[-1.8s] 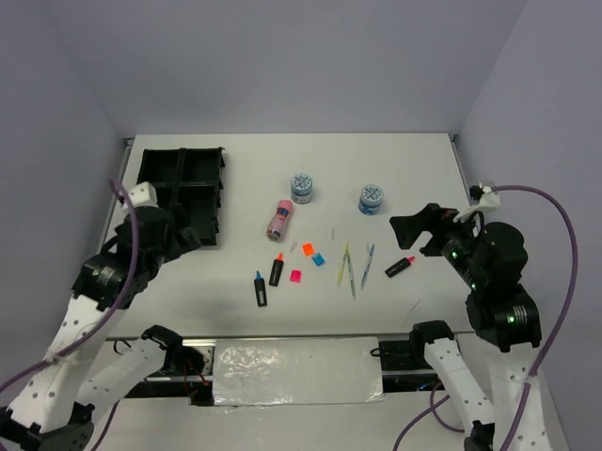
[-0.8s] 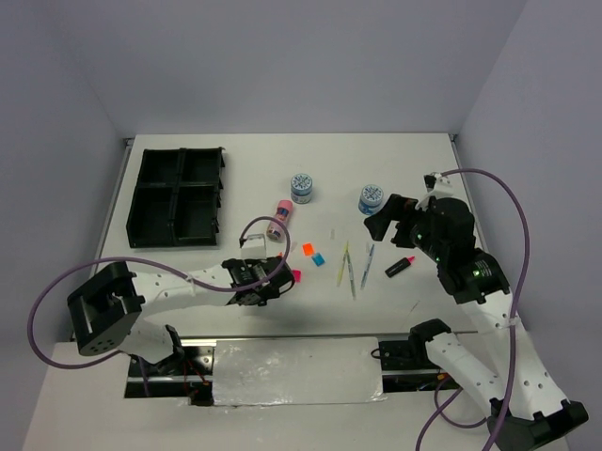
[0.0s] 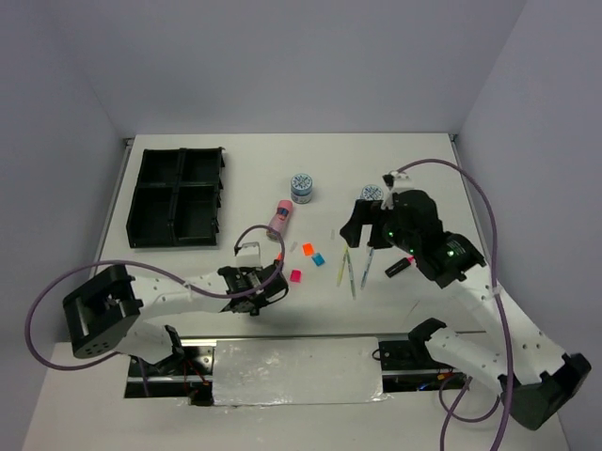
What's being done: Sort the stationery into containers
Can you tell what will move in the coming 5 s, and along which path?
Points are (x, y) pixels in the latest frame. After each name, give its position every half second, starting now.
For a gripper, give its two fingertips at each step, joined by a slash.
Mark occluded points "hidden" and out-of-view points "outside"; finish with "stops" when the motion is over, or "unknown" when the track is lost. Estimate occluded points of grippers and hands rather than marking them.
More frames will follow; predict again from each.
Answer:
black highlighter with blue tip: (255, 298) (234, 271) (217, 261) stops
robot's left gripper: (248, 297)/(259, 296) (235, 270)/(246, 270) (210, 264)/(222, 266) stops
robot's right gripper: (340, 230)/(371, 228) (312, 263)/(334, 257) (306, 260)/(332, 257) (310, 258)/(334, 258) (318, 254)/(337, 264) (316, 253)/(332, 264) (315, 254)/(330, 265) (316, 254)/(330, 266) (319, 257)/(330, 264) (316, 274)/(332, 269) (306, 276)/(329, 264)

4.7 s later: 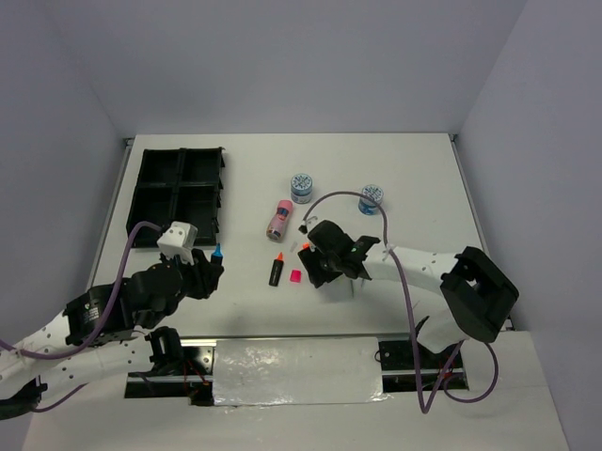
black highlighter with blue tip: (216, 261) (216, 261) (215, 261) (217, 263) (220, 266) (222, 268) (226, 269) (246, 274) (290, 296) (293, 293) (289, 290)
blue highlighter cap: hidden (325, 268) (324, 269) (323, 268) (323, 268) hidden hidden hidden (308, 217) (309, 247) (303, 257)
robot's left gripper: (213, 264)/(224, 266) (213, 264)/(225, 266) (212, 264)/(223, 267) (215, 266)/(226, 269) (219, 268)/(230, 272) (220, 269)/(231, 273) (220, 270)/(231, 273) (239, 273)/(249, 277) (298, 293)/(300, 302) (297, 284)/(296, 297) (295, 283)/(294, 296)
robot's right gripper: (312, 280)/(327, 271) (303, 251)/(331, 252) (322, 258)/(336, 278) (330, 263)/(341, 281) (322, 256)/(332, 274) (326, 265)/(332, 276) (324, 259)/(330, 267) (304, 233)/(312, 236) (303, 220)/(305, 211) (307, 257)/(304, 243) (296, 264)/(294, 250)

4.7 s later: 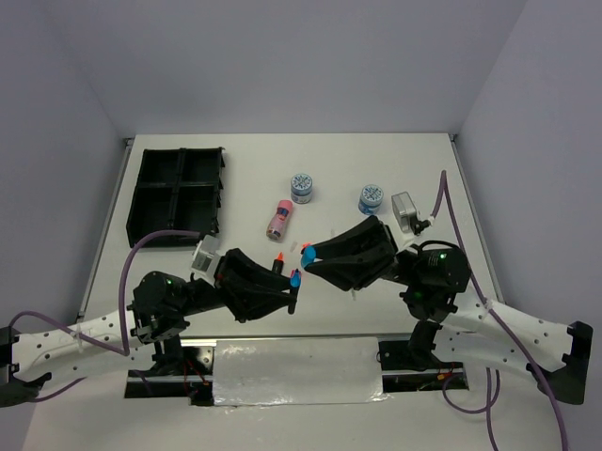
black highlighter with blue tip: (293, 292) (287, 289) (280, 287) (280, 286) (281, 285) (282, 284) (283, 285) (282, 284) (281, 283) (279, 289) (278, 277)
blue highlighter cap: (309, 256) (300, 257) (292, 258) (291, 250) (286, 252) (283, 252) (284, 249) (284, 252) (283, 259) (277, 269) (277, 261)
robot's left gripper: (297, 284)/(295, 296) (295, 283)/(294, 296) (285, 277)/(284, 290) (285, 277)/(285, 290) (288, 276)/(289, 288) (286, 275)/(287, 287) (287, 275)/(288, 287) (287, 274)/(288, 286) (284, 273)/(286, 285) (283, 280)/(283, 294) (279, 269)/(281, 282)
robot's right gripper: (305, 263)/(302, 249) (294, 262)/(292, 249) (289, 266)/(287, 253) (289, 250)/(289, 237) (279, 258)/(278, 246) (277, 259)/(277, 247) (280, 256)/(280, 244) (279, 257)/(280, 245) (279, 267)/(279, 254) (275, 279)/(273, 265) (275, 276)/(275, 256)

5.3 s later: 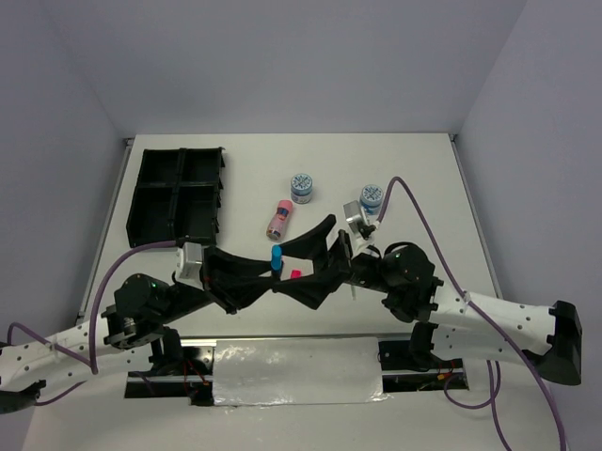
black highlighter with blue tip: (277, 271) (276, 246) (277, 234) (275, 235) (280, 254) (290, 279) (283, 278) (275, 275) (277, 275) (285, 275) (287, 275)
blue highlighter cap: (277, 256) (278, 230) (280, 219) (278, 219) (284, 237) (294, 264) (285, 265) (274, 263) (278, 265) (288, 266) (291, 265)
robot's left gripper: (278, 265)/(281, 278) (271, 238)/(279, 248) (275, 233)/(284, 243) (272, 232)/(281, 241) (272, 233)/(291, 272) (294, 258)/(298, 299) (300, 273)/(301, 283) (290, 275)/(291, 285) (298, 280)/(298, 290) (301, 277)/(302, 286) (301, 274)/(302, 283)
robot's right gripper: (272, 283)/(272, 248) (279, 240)/(296, 218) (262, 228)/(280, 216) (265, 227)/(272, 223) (278, 228)/(282, 221) (282, 277)/(280, 267) (277, 273)/(275, 263) (281, 288)/(276, 241) (284, 269)/(286, 225) (281, 260)/(281, 240) (278, 262)/(277, 248)

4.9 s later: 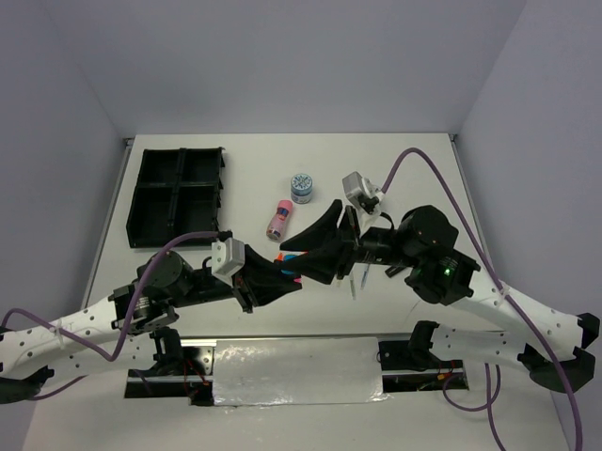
black highlighter with blue tip: (287, 275) (288, 276) (289, 276) (287, 276) (284, 275) (281, 266) (277, 256) (266, 244) (252, 229) (239, 235) (230, 252)
blue highlighter cap: (291, 265) (291, 266) (292, 267) (292, 267) (292, 266) (290, 256) (287, 244) (305, 247) (329, 251) (337, 248) (337, 249)
orange highlighter cap: (308, 249) (308, 249) (308, 249) (308, 249) (308, 249) hidden hidden hidden (308, 217) (309, 207) (309, 207)
pink highlighter cap: (295, 276) hidden hidden hidden (295, 276) (295, 276) (295, 276) (288, 292) (277, 315) (262, 334) (259, 334)
robot's left gripper: (301, 275)/(302, 284) (300, 273)/(301, 281) (301, 276)/(303, 285) (295, 278)/(296, 286) (296, 280)/(296, 288) (292, 271)/(292, 278) (288, 261)/(288, 267) (281, 255)/(282, 262) (263, 232)/(267, 235) (244, 228)/(249, 231) (236, 253)/(241, 258)
robot's right gripper: (278, 263)/(278, 245) (277, 259)/(277, 253) (278, 265)/(278, 257) (279, 270)/(278, 263) (281, 270)/(280, 264) (279, 261)/(279, 254) (275, 248)/(275, 242) (266, 225)/(275, 210) (299, 190)/(318, 177) (327, 226)/(352, 230) (336, 248)/(357, 248)

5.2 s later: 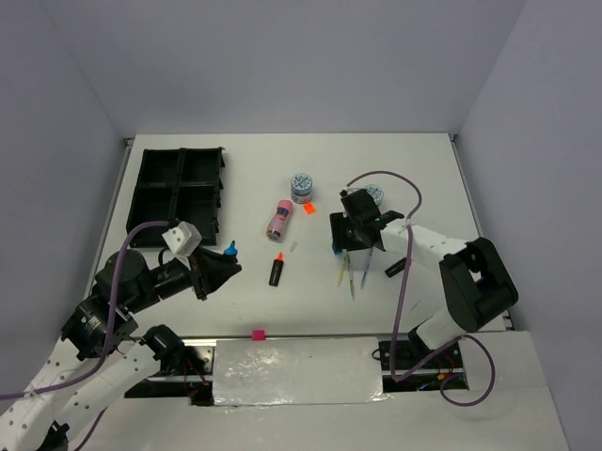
black highlighter with blue tip: (228, 257) (229, 263) (229, 264) (240, 261) hidden hidden hidden (268, 306) hidden hidden hidden
blue highlighter cap: (337, 249) (337, 249) (336, 251) (306, 250) (299, 260) (294, 270) (289, 280) (280, 299) hidden hidden hidden
robot's left gripper: (238, 259)/(243, 265) (241, 265)/(245, 271) (241, 266)/(245, 273) (253, 267)/(255, 272) (271, 285)/(272, 288) (267, 311)/(269, 312) (270, 326)/(272, 328) (273, 323)/(275, 325) (274, 321)/(276, 324) (276, 311)/(278, 315) (287, 290)/(288, 296)
robot's right gripper: (334, 247)/(353, 245) (330, 249)/(344, 245) (328, 251)/(336, 248) (298, 255)/(302, 245) (302, 267)/(302, 253) (300, 286)/(296, 274) (292, 285)/(287, 274) (290, 300)/(284, 289) (285, 301)/(278, 291) (287, 295)/(279, 287) (291, 277)/(282, 270)

